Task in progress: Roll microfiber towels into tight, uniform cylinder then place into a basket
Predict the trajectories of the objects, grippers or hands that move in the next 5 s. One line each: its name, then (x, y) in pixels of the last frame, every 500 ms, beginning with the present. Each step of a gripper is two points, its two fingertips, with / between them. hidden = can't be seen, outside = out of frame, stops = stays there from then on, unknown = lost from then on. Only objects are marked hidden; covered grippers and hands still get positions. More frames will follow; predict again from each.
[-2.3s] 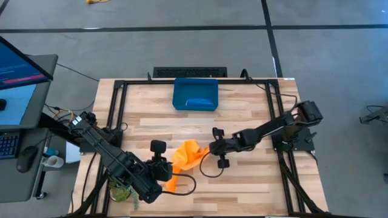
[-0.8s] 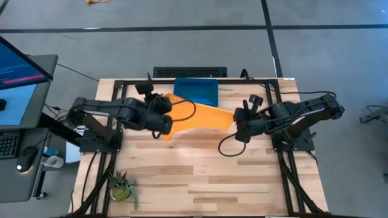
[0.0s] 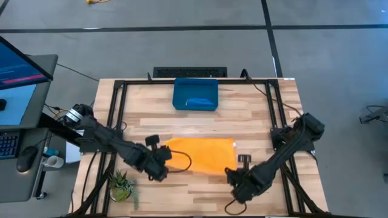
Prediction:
orange microfiber towel: (201, 155) (198, 160) (197, 156) (195, 153) stops
robot's left gripper: (165, 155)/(165, 155) (163, 172)/(163, 172) (161, 151)/(161, 151) (157, 143)/(157, 143) (154, 140)/(154, 140) (156, 142)/(156, 142) (155, 154)/(155, 154) (155, 146)/(155, 146) (158, 150)/(158, 150) stops
robot's right gripper: (239, 175)/(239, 175) (237, 186)/(237, 186) (232, 168)/(232, 168) (229, 152)/(229, 151) (226, 147)/(226, 147) (229, 150)/(229, 149) (230, 164)/(230, 164) (226, 153)/(226, 153) (230, 151)/(230, 151) (230, 154)/(230, 154) (230, 151)/(230, 150)

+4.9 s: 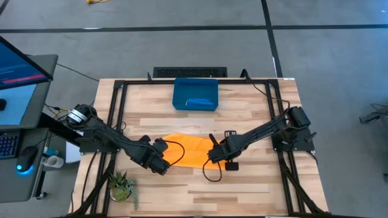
robot's left gripper: (159, 153)/(159, 153) (160, 151)/(160, 151) (161, 148)/(163, 150) (162, 141)/(165, 146) (163, 146)/(165, 150) (166, 146)/(168, 150) (162, 143)/(164, 147) (164, 137)/(167, 142) (164, 138)/(167, 142) (164, 139)/(166, 143) (165, 142)/(166, 142)
robot's right gripper: (230, 151)/(230, 151) (231, 149)/(231, 148) (231, 148)/(231, 147) (231, 148)/(231, 146) (239, 147)/(240, 141) (238, 154)/(238, 148) (222, 145)/(222, 139) (220, 152)/(220, 146) stops

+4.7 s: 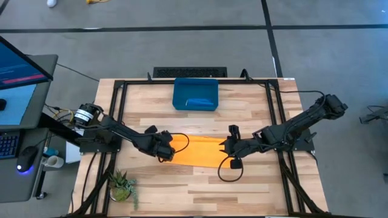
robot's left gripper: (164, 139)/(166, 143) (167, 143)/(168, 143) (168, 142)/(168, 142) (167, 141)/(168, 143) (163, 138)/(165, 141) (165, 139)/(167, 142) (168, 141)/(168, 141) (172, 140)/(172, 141) (170, 131)/(170, 131) (170, 134)/(170, 134) (170, 136)/(170, 136)
robot's right gripper: (220, 151)/(220, 145) (220, 150)/(220, 145) (220, 151)/(219, 145) (220, 151)/(219, 145) (220, 151)/(219, 145) (220, 151)/(219, 145) (220, 151)/(219, 145) (220, 151)/(219, 145) (220, 151)/(219, 145) (224, 150)/(225, 145) (237, 141)/(238, 136)

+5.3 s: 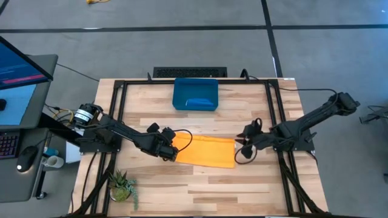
robot's left gripper: (170, 136)/(170, 136) (170, 137)/(170, 137) (170, 137)/(170, 137) (170, 137)/(170, 137) (170, 137)/(170, 137) (170, 137)/(170, 137) (170, 135)/(170, 135) (170, 132)/(170, 133) (170, 129)/(170, 129) (169, 128)/(170, 129) (167, 126)/(172, 130)
robot's right gripper: (235, 140)/(237, 136) (233, 145)/(235, 142) (232, 147)/(234, 144) (231, 146)/(234, 143) (232, 146)/(233, 144) (232, 145)/(232, 145) (234, 146)/(235, 146) (237, 141)/(237, 141) (237, 138)/(237, 138) stops

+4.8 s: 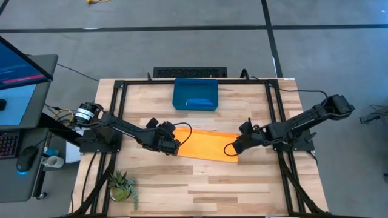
orange microfiber towel: (204, 145) (204, 145) (203, 145) (199, 142) (193, 138) (193, 138) (194, 142) (193, 148) (193, 148) (191, 151) (189, 155)
robot's left gripper: (168, 127)/(172, 130) (172, 130)/(176, 135) (189, 142)/(192, 147) (184, 140)/(186, 145) (192, 136)/(196, 141) (202, 143)/(205, 149) (202, 156)/(202, 162) (197, 160)/(196, 166) (207, 164)/(206, 171) (204, 172)/(202, 177) (189, 183)/(188, 186)

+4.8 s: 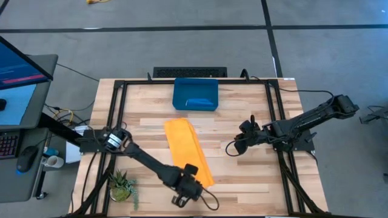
orange microfiber towel: (189, 155) (189, 155) (189, 155) (190, 156) (193, 157) (196, 157) stops
robot's left gripper: (191, 185)/(189, 190) (185, 172)/(184, 175) (188, 151)/(188, 153) (191, 144)/(191, 145) (194, 145)/(194, 145) (201, 148)/(201, 148) (205, 145)/(205, 145) (192, 179)/(192, 179) (182, 201)/(181, 203) (181, 185)/(179, 196) (186, 192)/(184, 201)
robot's right gripper: (234, 139)/(236, 136) (234, 139)/(236, 136) (234, 138)/(236, 136) (234, 138)/(236, 136) (233, 138)/(235, 136) (233, 138)/(235, 136) (231, 140)/(233, 138) (227, 159)/(226, 155) (228, 178)/(226, 173) (217, 188)/(216, 183) (216, 191)/(215, 186)

